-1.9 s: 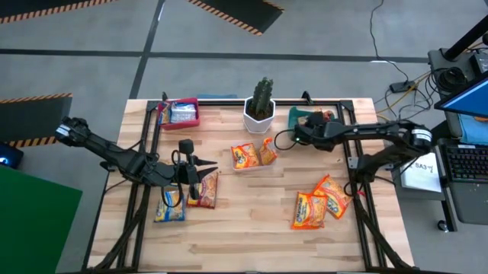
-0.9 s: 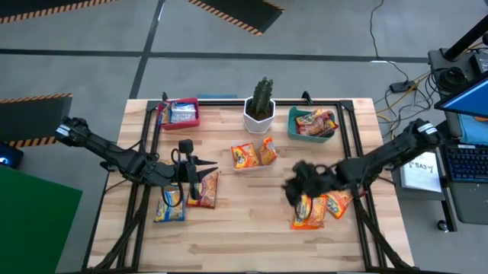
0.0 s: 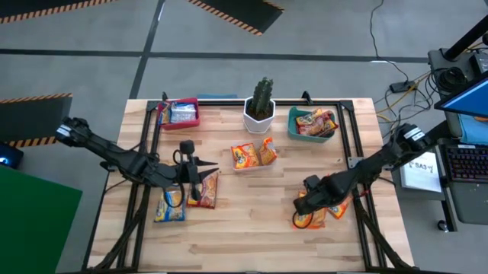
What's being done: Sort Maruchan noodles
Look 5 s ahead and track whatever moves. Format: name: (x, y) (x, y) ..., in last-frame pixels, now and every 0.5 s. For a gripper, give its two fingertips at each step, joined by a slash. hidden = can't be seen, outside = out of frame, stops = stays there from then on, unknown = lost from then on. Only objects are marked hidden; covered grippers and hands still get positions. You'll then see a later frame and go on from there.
orange Maruchan noodle packet: (310, 211) (267, 215) (228, 217) (228, 217) (228, 217) (229, 216) (233, 215) (238, 213) stops
robot's left gripper: (218, 164)/(219, 167) (222, 167)/(222, 170) (225, 193)/(224, 196) (224, 219)/(223, 222) (220, 222)/(219, 225) (215, 219)/(214, 222) (226, 215)/(225, 218) (223, 213)/(222, 216) (224, 217)/(224, 220) stops
robot's right gripper: (310, 206)/(313, 205) (263, 209)/(264, 206) (263, 227)/(264, 223) (262, 226)/(263, 223) (259, 221)/(262, 215) (254, 217)/(261, 208) (253, 216)/(260, 207) (251, 212)/(259, 203) (249, 209)/(257, 201) stops

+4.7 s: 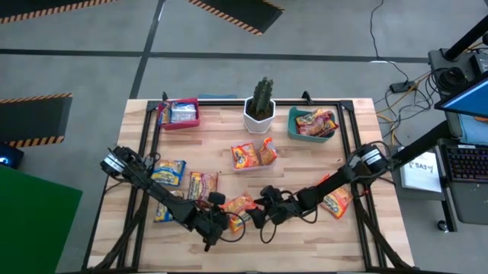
orange Maruchan noodle packet: (239, 212) (239, 212) (238, 212) (237, 212) (236, 211) (235, 207) (236, 198) (244, 180) (252, 161) (253, 157) (254, 155)
robot's left gripper: (227, 217)/(226, 220) (227, 217)/(226, 220) (227, 217)/(227, 220) (228, 217)/(227, 219) (226, 213)/(226, 216) (223, 200)/(223, 203) (210, 171)/(210, 174) (203, 162)/(203, 165) (203, 158)/(204, 161) (205, 161)/(206, 163) (207, 163)/(208, 166)
robot's right gripper: (246, 210)/(254, 202) (245, 209)/(253, 201) (242, 209)/(249, 201) (244, 206)/(246, 204) (244, 206)/(244, 206) (243, 203)/(243, 203) (240, 194)/(240, 194) (253, 175)/(253, 175) (255, 153)/(255, 153) (257, 145)/(257, 145) (255, 144)/(255, 144)

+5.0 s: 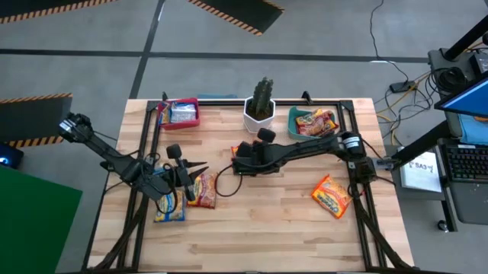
robot's left gripper: (207, 163)/(208, 166) (208, 164)/(209, 166) (208, 164)/(209, 166) (212, 172)/(213, 176) (213, 172)/(214, 175) (215, 173)/(215, 176) (219, 175)/(219, 179) stops
robot's right gripper: (255, 144)/(255, 144) (254, 151)/(254, 150) (251, 156)/(255, 149) (260, 184)/(265, 175) (272, 203)/(275, 195) (265, 198)/(267, 193) (268, 206)/(268, 204) (281, 183)/(281, 182) (317, 182)/(317, 182) (309, 198)/(309, 198) (290, 186)/(290, 186)

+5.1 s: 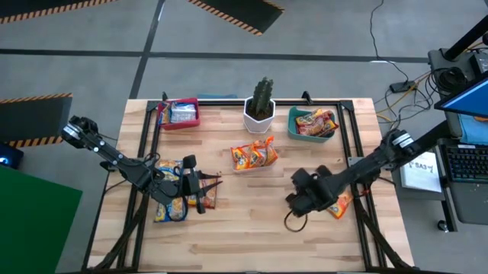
orange Maruchan noodle packet: (332, 196) (323, 196) (271, 195) (271, 195) (272, 194) (272, 193) (271, 193) (271, 193) (268, 193) (265, 194) (261, 195)
robot's left gripper: (221, 177)/(222, 180) (221, 177)/(222, 180) (223, 184)/(223, 187) (241, 198)/(241, 201) (258, 203)/(258, 206) (263, 200)/(263, 203) (259, 198)/(260, 201) (260, 197)/(260, 200) (260, 197)/(260, 200) (260, 198)/(260, 200) (253, 195)/(253, 198)
robot's right gripper: (301, 185)/(301, 185) (315, 192)/(315, 192) (269, 194)/(269, 193) (274, 195)/(274, 195) (283, 192)/(283, 192) (290, 188)/(294, 186) (285, 186)/(292, 182) (278, 189)/(284, 185) (269, 192)/(276, 188) (267, 192)/(271, 189) (266, 192)/(267, 191)

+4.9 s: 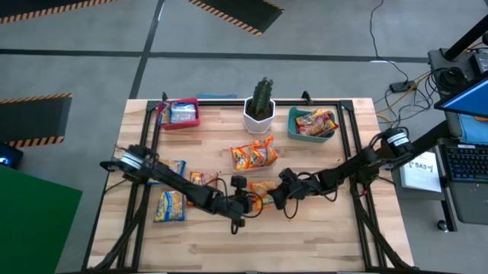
orange Maruchan noodle packet: (264, 195) (249, 193) (248, 171) (247, 153) stops
robot's left gripper: (256, 197)/(256, 200) (235, 178)/(235, 181) (206, 158)/(206, 162) (203, 156)/(203, 160) (203, 157)/(204, 160) (203, 157)/(204, 160) (203, 157)/(204, 160) (203, 157)/(204, 160) (203, 157)/(204, 160) (206, 161)/(207, 164) (219, 177)/(219, 180)
robot's right gripper: (267, 192)/(268, 191) (252, 190)/(252, 189) (251, 157)/(252, 156) (249, 151)/(250, 150) (246, 148)/(251, 145) (243, 146)/(248, 143) (243, 149)/(245, 148) (241, 146)/(247, 140) (244, 144)/(246, 142) (252, 150)/(254, 147) (268, 166)/(269, 164)

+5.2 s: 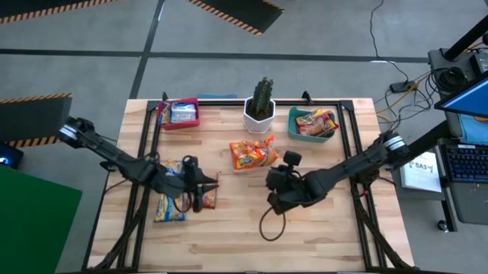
brown Maruchan noodle packet: (203, 190) (203, 190) (203, 190) (203, 190) (203, 190) (203, 189) (204, 189) (209, 189) (220, 194) (232, 193) (238, 195)
robot's left gripper: (218, 183)/(219, 185) (212, 193)/(212, 196) (209, 188)/(210, 194) (207, 182)/(208, 191) (207, 175)/(207, 183) (208, 174)/(209, 182) (208, 177)/(209, 180) (217, 183)/(217, 183) (224, 189)/(224, 189) (235, 188)/(235, 188) (241, 192)/(241, 192)
robot's right gripper: (270, 169)/(271, 167) (270, 167)/(271, 165) (279, 161)/(280, 159) (280, 164)/(281, 162) (280, 166)/(280, 164) (281, 167)/(281, 165) (280, 166)/(281, 165) (285, 144)/(286, 143) (270, 185)/(270, 181) (247, 201)/(251, 191) (238, 201)/(245, 190)

